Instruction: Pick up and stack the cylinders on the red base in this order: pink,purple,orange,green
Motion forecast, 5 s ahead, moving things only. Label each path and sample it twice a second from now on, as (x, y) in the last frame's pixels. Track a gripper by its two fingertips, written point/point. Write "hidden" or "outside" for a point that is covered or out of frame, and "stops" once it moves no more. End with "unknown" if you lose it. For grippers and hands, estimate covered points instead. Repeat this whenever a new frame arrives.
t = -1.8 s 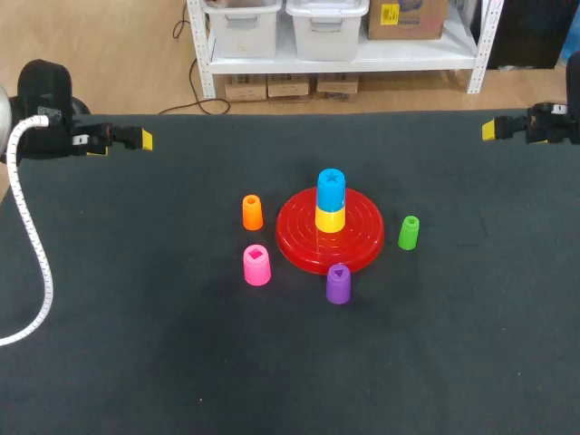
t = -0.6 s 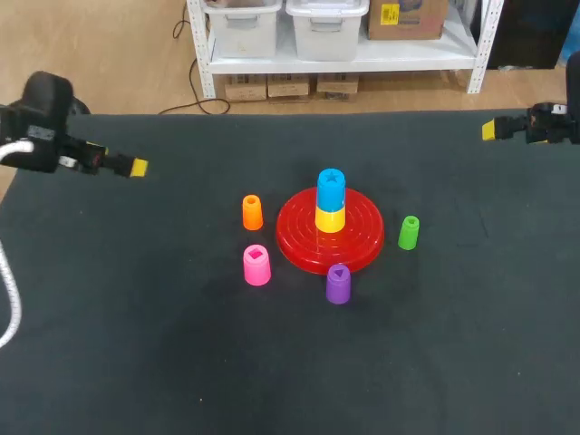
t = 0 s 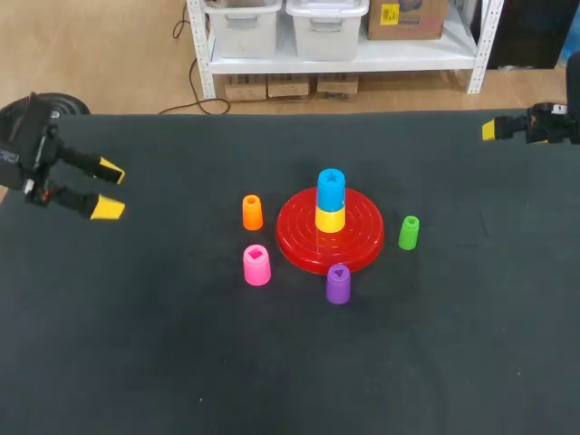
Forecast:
robot's left gripper: (121, 180)/(121, 211) (138, 186)/(133, 230) (135, 192)/(129, 238) (140, 191)/(136, 237) stops
robot's right gripper: (486, 134)/(527, 137) (486, 134)/(527, 137) (486, 134)/(527, 137) (486, 134)/(527, 137) (410, 116)/(450, 100) (381, 125)/(412, 102) (324, 168)/(340, 132) (289, 232)/(300, 187) (268, 263)/(278, 217) (260, 281)/(267, 235) (255, 281)/(261, 238)

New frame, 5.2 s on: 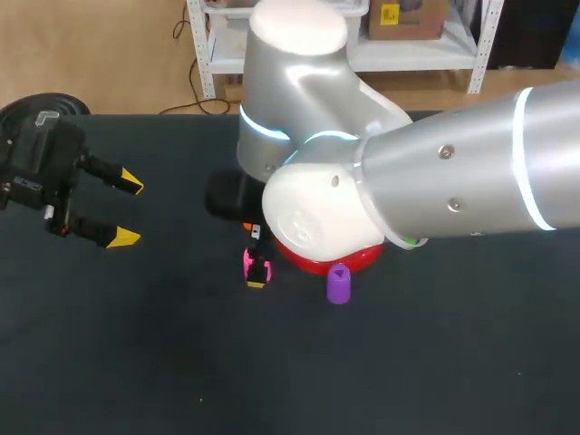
pink cylinder: (256, 265) (256, 265) (256, 265) (255, 258) (271, 232) (312, 176) (331, 160) (331, 162) (332, 165) (332, 167) (332, 170)
robot's right gripper: (256, 282)/(262, 239) (256, 279)/(261, 237) (255, 279)/(260, 237) (257, 269)/(259, 251) (254, 231)/(256, 213) (315, 159)/(321, 140) (331, 166)/(338, 146) (332, 162)/(338, 143) (330, 170)/(336, 151) (331, 172)/(338, 154) (330, 177)/(336, 159)

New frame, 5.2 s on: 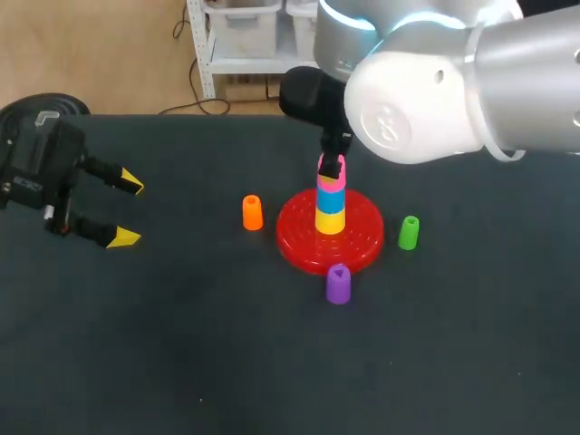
robot's right gripper: (330, 179)/(336, 161) (329, 183)/(335, 164) (329, 186)/(334, 168) (326, 187)/(336, 156) (325, 178)/(340, 134) (326, 237)/(344, 190) (330, 281)/(349, 235) (332, 295)/(351, 251) (332, 301)/(351, 258) (332, 301)/(350, 258) (336, 293)/(347, 265)

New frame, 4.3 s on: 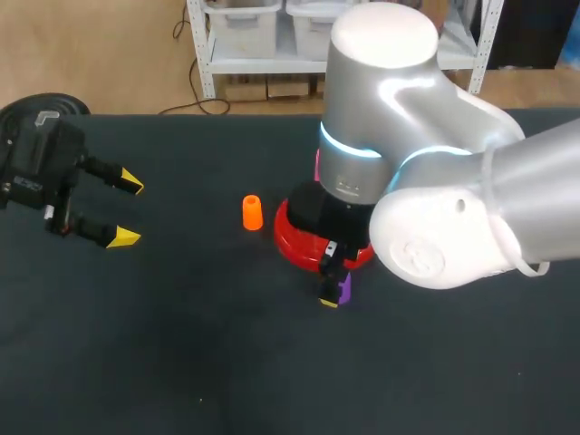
purple cylinder: (338, 284) (338, 284) (338, 284) (333, 269) (322, 223) (328, 149) (336, 135) (334, 137) (332, 140) (331, 144) (329, 147)
robot's right gripper: (332, 301)/(350, 258) (332, 300)/(350, 260) (339, 287)/(346, 271) (336, 278)/(343, 263) (318, 226)/(324, 210) (334, 143)/(339, 126) (337, 137)/(342, 122) (332, 138)/(336, 123) (332, 141)/(336, 126) (331, 146)/(335, 131) (330, 149)/(334, 135)

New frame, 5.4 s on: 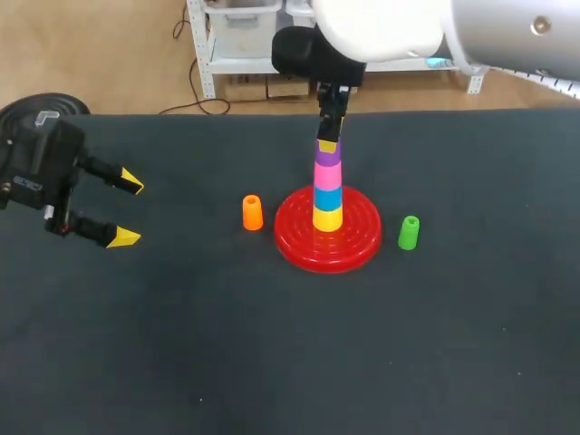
robot's right gripper: (329, 149)/(333, 134) (332, 146)/(347, 105) (338, 146)/(354, 99) (304, 149)/(312, 97) (277, 166)/(283, 121) (268, 186)/(273, 145) (257, 207)/(259, 165) (256, 221)/(257, 181) (254, 222)/(253, 182) (254, 225)/(253, 187) (254, 222)/(253, 191)

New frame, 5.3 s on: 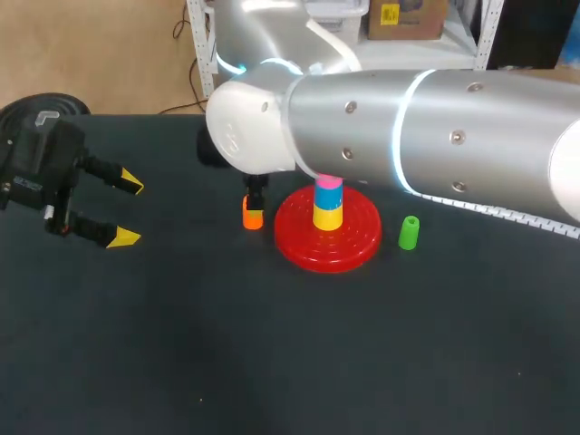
orange cylinder: (252, 212) (257, 201) (262, 190) (277, 139) (301, 101) (324, 103) (331, 109) (330, 110) (329, 113) stops
robot's right gripper: (255, 214)/(255, 199) (256, 212)/(255, 200) (259, 199)/(260, 187) (271, 135)/(273, 123) (308, 90)/(311, 77) (327, 104)/(332, 90) (335, 111)/(340, 97) (333, 110)/(337, 97) (332, 113)/(336, 100) stops

